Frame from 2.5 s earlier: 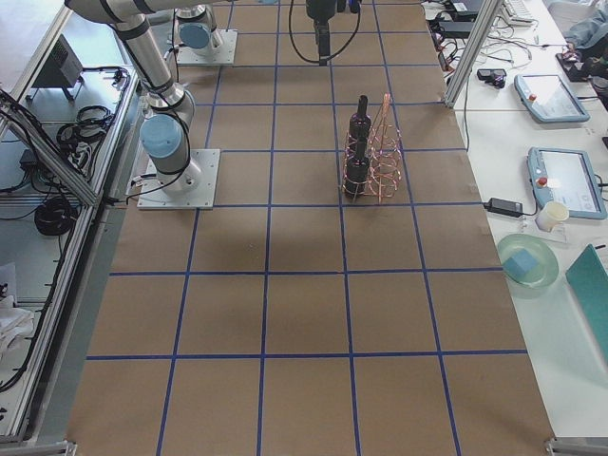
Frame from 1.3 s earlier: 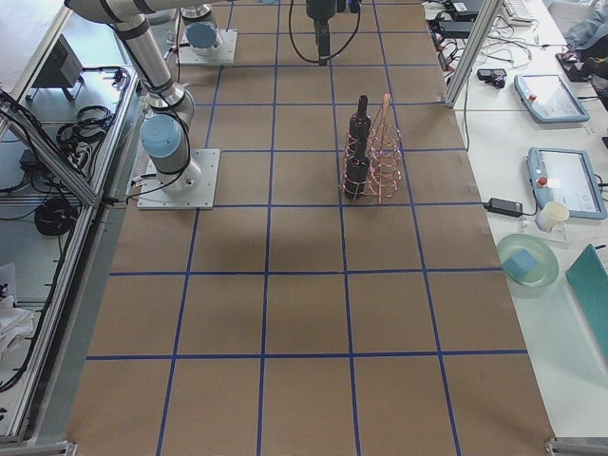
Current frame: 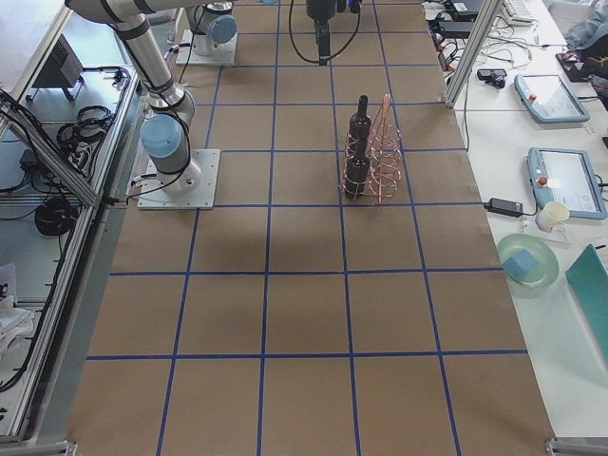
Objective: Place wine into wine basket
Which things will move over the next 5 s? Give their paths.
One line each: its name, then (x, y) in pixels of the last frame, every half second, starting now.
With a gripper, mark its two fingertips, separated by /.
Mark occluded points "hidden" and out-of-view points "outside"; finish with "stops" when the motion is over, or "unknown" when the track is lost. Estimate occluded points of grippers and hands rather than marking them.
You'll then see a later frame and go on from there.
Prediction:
robot's left gripper: outside outside outside outside outside outside outside outside outside outside (323, 1)/(323, 5)

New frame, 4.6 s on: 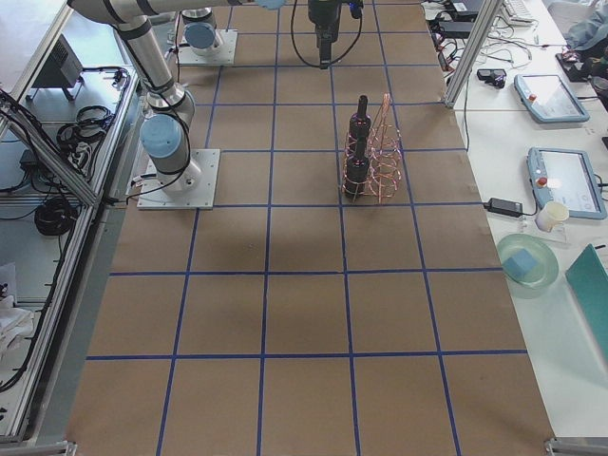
robot's left gripper: outside (319, 6)/(318, 10) (306, 16)/(305, 20) (300, 20)/(299, 24) (301, 21)/(300, 25) (300, 22)/(299, 26) (300, 21)/(299, 26) (306, 8)/(304, 19) outside outside outside
robot's right gripper: (321, 49)/(324, 69) (320, 49)/(323, 70) (321, 49)/(324, 69) (321, 49)/(324, 69) (320, 49)/(323, 70) (320, 49)/(323, 70) (320, 49)/(323, 70) (320, 48)/(322, 67) (323, 33)/(326, 51) (318, 18)/(317, 35) (310, 6)/(307, 22)

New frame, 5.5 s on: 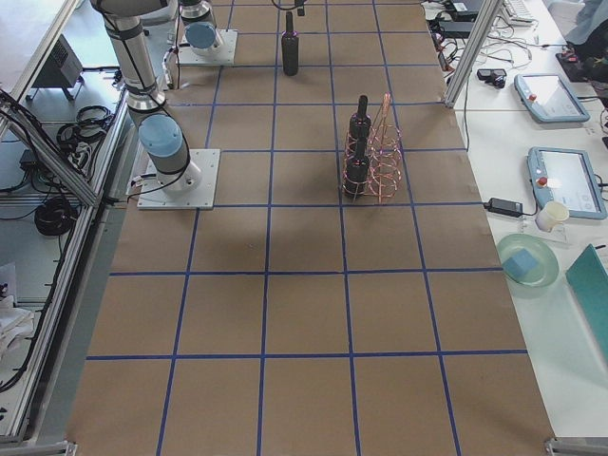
dark wine bottle: (290, 49) (290, 49) (290, 49) (290, 49) (290, 49) (291, 48) (292, 47) (301, 55) (316, 70) (333, 101) (347, 114)
robot's right gripper: (305, 1)/(302, 16) (305, 3)/(302, 18) (299, 4)/(296, 18) (295, 9)/(293, 22) (293, 16)/(291, 29) (290, 20)/(289, 28) (290, 22)/(289, 27) (298, 20)/(297, 25) (317, 38)/(318, 44) (337, 72)/(340, 78) (347, 93)/(351, 100)

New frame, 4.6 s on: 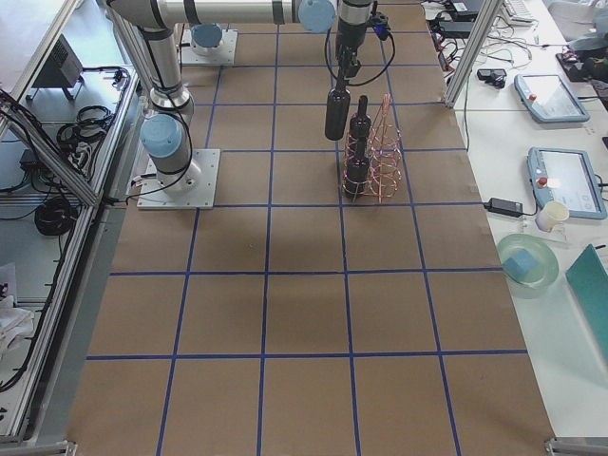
dark wine bottle: (337, 109) (350, 116) (364, 122) (369, 128) (367, 133) (364, 138) (362, 145) (359, 151) stops
robot's right gripper: (341, 80)/(344, 87) (350, 92)/(354, 99) (371, 94)/(375, 101) (373, 100)/(377, 107) (366, 104)/(369, 111) (365, 107)/(369, 114) (364, 120)/(367, 128) (361, 115)/(368, 130) (354, 90)/(363, 107) (329, 50)/(335, 69) (320, 37)/(324, 55)

